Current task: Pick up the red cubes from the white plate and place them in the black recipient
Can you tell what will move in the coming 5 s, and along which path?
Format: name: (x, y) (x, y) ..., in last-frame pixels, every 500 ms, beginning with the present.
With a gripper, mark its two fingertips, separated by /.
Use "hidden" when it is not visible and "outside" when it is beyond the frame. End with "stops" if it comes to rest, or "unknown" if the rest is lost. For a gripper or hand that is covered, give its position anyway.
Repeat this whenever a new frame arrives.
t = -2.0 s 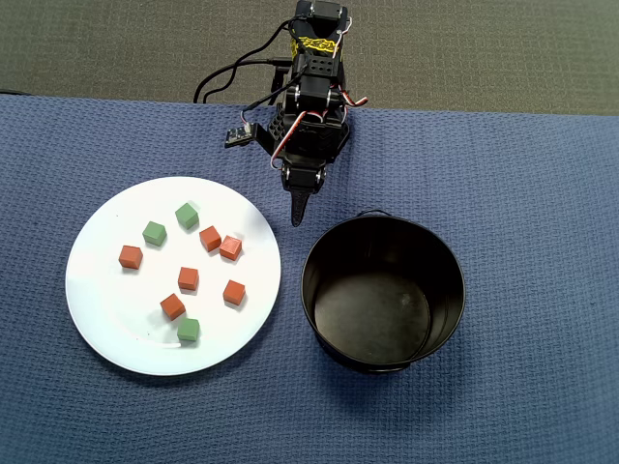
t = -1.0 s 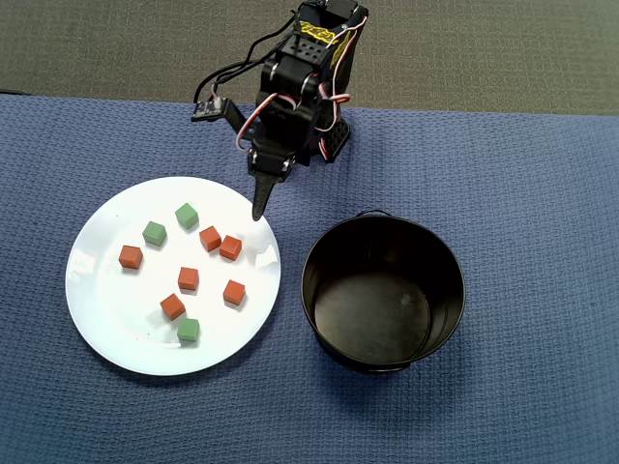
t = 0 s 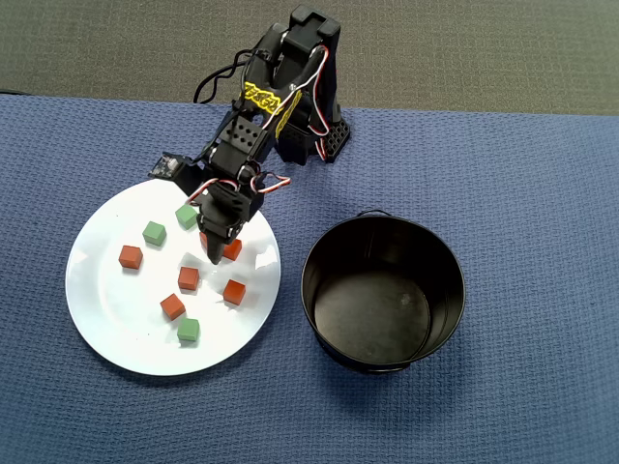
red cube: (230, 247) (225, 246) (265, 250) (352, 282) (399, 315) (418, 329) stops
red cube: (234, 292) (234, 292) (234, 292) (234, 292) (234, 292) (234, 292) (234, 292) (234, 292) (233, 290) (265, 285) (353, 278)
gripper: (232, 241)/(223, 254) (227, 248)/(225, 251) (249, 238)/(248, 240) (375, 275)/(381, 289) (259, 245)/(258, 249) (213, 255)/(211, 259) (219, 271)/(211, 288) (244, 286)/(240, 303) (237, 286)/(236, 292) (234, 267)/(233, 270) (349, 262)/(350, 264)

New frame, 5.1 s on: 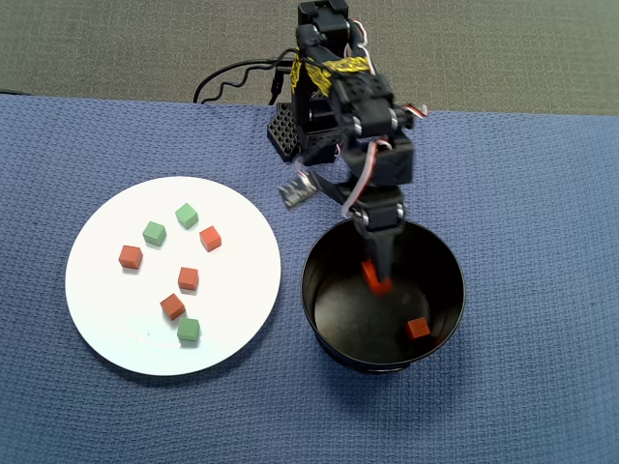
red cube: (376, 276) (416, 302) stops
red cube: (210, 238) (210, 238) (210, 238) (210, 238) (210, 238) (210, 238) (210, 239) (209, 239) (210, 238) (262, 256) (329, 279)
gripper: (372, 265)/(379, 277) (293, 257)/(296, 282) (209, 226)/(218, 249) (198, 236)/(211, 257) (193, 236)/(206, 258) (194, 235)/(206, 257) (196, 236)/(208, 256) (201, 235)/(210, 247) (201, 234)/(203, 236) (248, 254)/(250, 257) (354, 282)/(358, 286)

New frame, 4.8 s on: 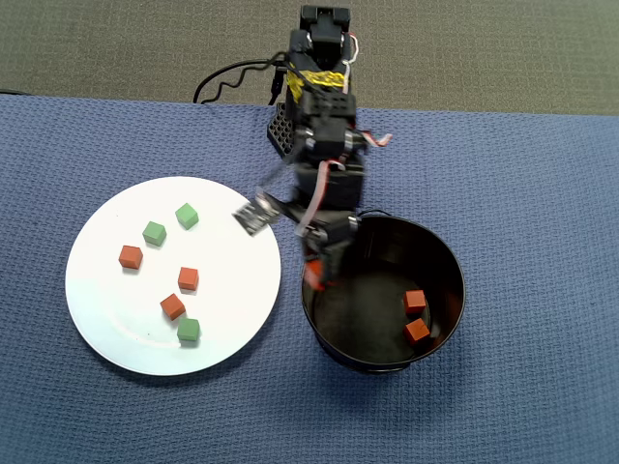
red cube: (316, 274) (343, 284) (371, 295) (387, 302) (387, 302) (386, 299) (382, 286) (378, 273) (370, 266) stops
red cube: (188, 278) (188, 278) (188, 278) (188, 278) (187, 278) (195, 280) (255, 305) (316, 329) (340, 336) stops
gripper: (315, 275)/(317, 277) (333, 282)/(355, 308) (199, 255)/(196, 275) (192, 268)/(188, 288) (195, 270)/(193, 278) (183, 270)/(183, 273) (249, 261)/(249, 264) (377, 255)/(381, 259) (280, 244)/(283, 266) (169, 235)/(156, 255) (141, 244)/(127, 264)

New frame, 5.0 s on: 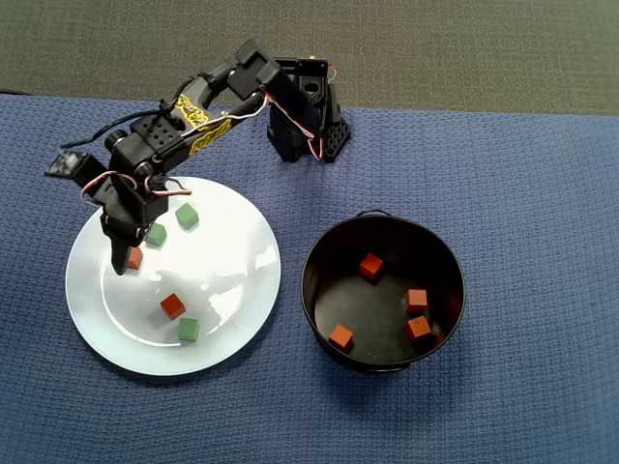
red cube: (131, 256) (131, 256) (131, 256) (131, 256) (132, 258) (127, 251) (226, 245) (378, 285) (396, 311) (403, 322) (403, 322)
gripper: (141, 244)/(127, 264) (126, 249)/(119, 271) (129, 249)/(123, 271) (131, 250)/(127, 267) (132, 253)/(131, 262) (129, 248)/(128, 251) (230, 247)/(230, 250) (363, 259)/(374, 273) (209, 242)/(207, 267) (160, 252)/(157, 279) (160, 260)/(177, 283)

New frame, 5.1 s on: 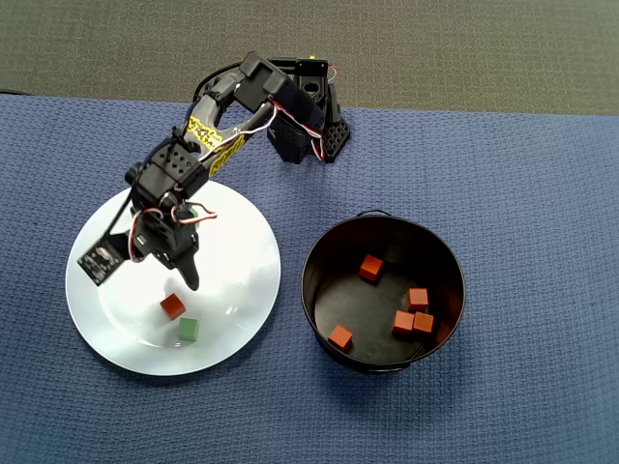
red cube: (172, 306) (172, 306) (172, 306) (171, 306) hidden (162, 272) (256, 249) (304, 280) (352, 310) (381, 329) (381, 329)
gripper: (165, 261)/(183, 283) (174, 272)/(191, 291) (168, 289)/(183, 306) (162, 297)/(171, 309) (157, 302)/(159, 305) (156, 271)/(157, 274) (253, 251)/(254, 254) (361, 264)/(375, 281) (219, 228)/(215, 236) (183, 219)/(183, 219) (242, 226)/(242, 226)

